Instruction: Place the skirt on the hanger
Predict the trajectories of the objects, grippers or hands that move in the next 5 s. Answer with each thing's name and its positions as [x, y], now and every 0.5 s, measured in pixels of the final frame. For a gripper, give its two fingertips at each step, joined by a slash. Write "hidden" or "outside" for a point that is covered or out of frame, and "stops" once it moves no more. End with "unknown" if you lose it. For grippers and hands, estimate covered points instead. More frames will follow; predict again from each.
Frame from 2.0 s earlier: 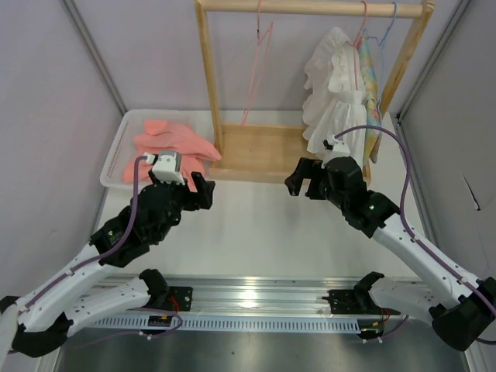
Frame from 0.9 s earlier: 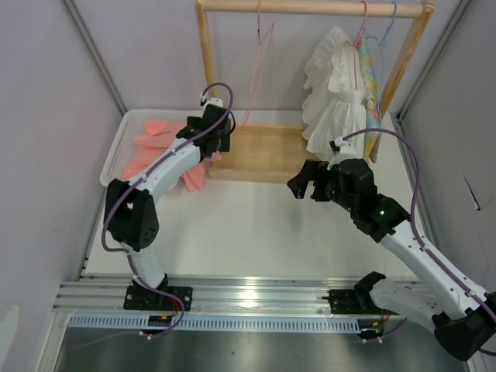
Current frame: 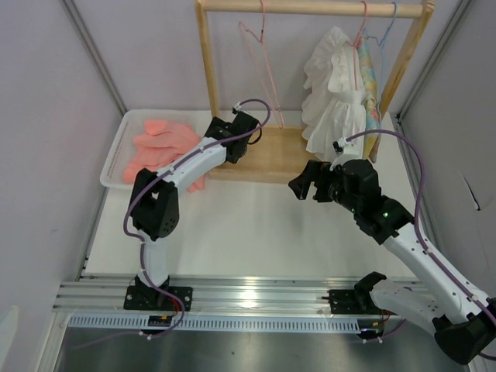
pink skirt: [169, 153] [169, 153] [169, 153] [173, 153] [185, 154] [191, 151] [201, 152] [228, 157] [233, 169] [247, 174] [251, 178]
white plastic basket: [149, 150] [149, 150] [149, 150] [152, 150] [163, 150] stops
robot's left gripper: [203, 144]/[223, 154] [201, 151]/[218, 163] [201, 144]/[214, 154] [203, 142]/[203, 142] [183, 101]/[183, 101] [151, 69]/[151, 69] [169, 61]/[169, 61] [204, 93]/[204, 93] [222, 110]/[222, 110] [232, 118]/[232, 118] [234, 122]/[234, 122]
robot's right gripper: [290, 183]/[315, 183] [293, 182]/[318, 182] [296, 183]/[320, 183] [298, 183]/[322, 184] [291, 182]/[315, 182] [283, 180]/[305, 180] [269, 187]/[290, 183] [259, 202]/[278, 195] [238, 216]/[259, 209] [234, 212]/[257, 208] [237, 207]/[257, 206]

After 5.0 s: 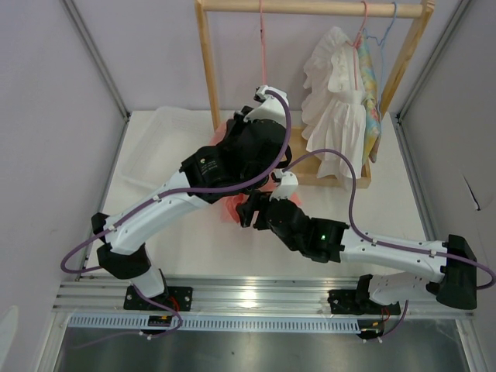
pink skirt: [250, 177] [252, 181] [245, 188] [250, 194] [265, 184] [267, 157] [268, 177] [270, 191] [270, 191] [270, 191] [267, 195]
robot's left gripper: [234, 122]/[234, 122] [235, 125]/[235, 125] [227, 136]/[227, 136] [201, 166]/[201, 166] [217, 134]/[217, 134] [221, 112]/[221, 112] [223, 213]/[223, 213] [225, 222]/[228, 221] [229, 207]/[239, 207] [226, 201]/[239, 203] [235, 194]/[248, 198]
robot's right gripper: [237, 207]/[257, 205] [238, 219]/[255, 218] [267, 210]/[268, 210] [315, 167]/[315, 167] [321, 128]/[321, 128] [334, 113]/[334, 113] [319, 211]/[319, 211] [314, 225]/[314, 225] [313, 219]/[313, 219] [309, 216]/[309, 216] [306, 215]/[306, 215]

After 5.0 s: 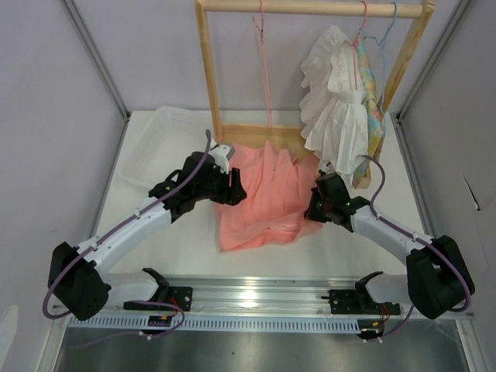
robot's left gripper: [233, 192]/[246, 196] [257, 218]/[269, 227] [254, 227]/[266, 238] [261, 212]/[261, 213] [262, 215]/[262, 215] [266, 216]/[266, 216] stops
robot's right gripper: [306, 215]/[307, 215] [304, 218]/[305, 218] [306, 215]/[306, 215] [308, 215]/[309, 215] [302, 210]/[314, 213] [297, 215]/[303, 215] [299, 229]/[304, 229] [298, 231]/[304, 230] [299, 231]/[305, 230] [303, 229]/[304, 228] [306, 219]/[306, 219]

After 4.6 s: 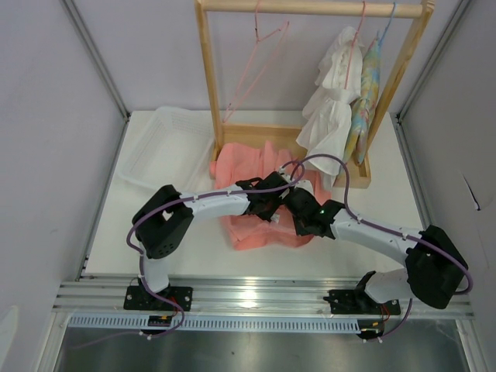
pink wire hanger: [257, 64] [257, 65] [257, 66] [256, 65] [258, 65] [258, 65] [258, 66] [255, 64] [257, 62] [255, 60] [255, 50]
robot's left gripper: [267, 214]/[267, 214] [267, 215]/[267, 215] [270, 212]/[275, 215] [279, 198]/[286, 204] [245, 66]/[266, 72] [248, 48]/[269, 51] [248, 33]/[268, 36] [255, 39]/[270, 41] [262, 29]/[262, 29] [259, 33]/[259, 33] [256, 14]/[256, 14]
robot's right gripper: [303, 227]/[303, 227] [311, 217]/[311, 217] [310, 217]/[310, 217] [309, 216]/[309, 216] [309, 218]/[309, 218] stops

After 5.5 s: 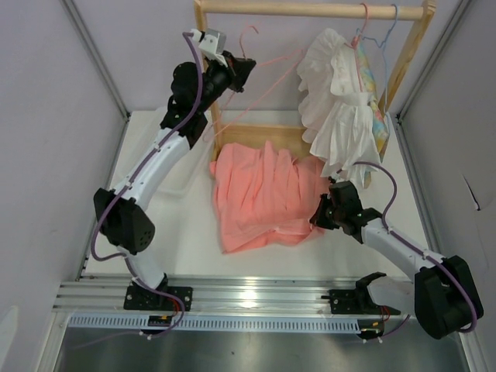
pink wire hanger: [252, 84] [235, 146] [243, 211] [249, 233] [252, 235] [254, 235] [256, 236] [255, 236] [256, 236] [258, 242] [258, 242]
robot's left gripper: [254, 61]/[254, 61] [238, 128]/[238, 128] [252, 199]/[252, 199] [258, 215]/[258, 215] [261, 213]/[261, 213] [262, 214]/[262, 214] [264, 214]/[264, 214] [262, 213]/[262, 213] [263, 213]/[263, 213] [265, 222]/[265, 222] [266, 220]/[266, 220]

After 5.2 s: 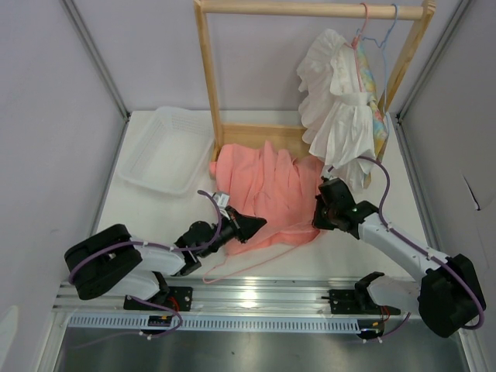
robot's right gripper: [314, 223]/[314, 223] [315, 224]/[315, 224] [314, 224]/[314, 224] [314, 221]/[314, 221] [311, 223]/[311, 223] [309, 228]/[312, 228] [303, 228]/[321, 229] [310, 222]/[321, 224] [314, 217]/[321, 219] [320, 219]/[324, 219] [319, 219]/[328, 221]

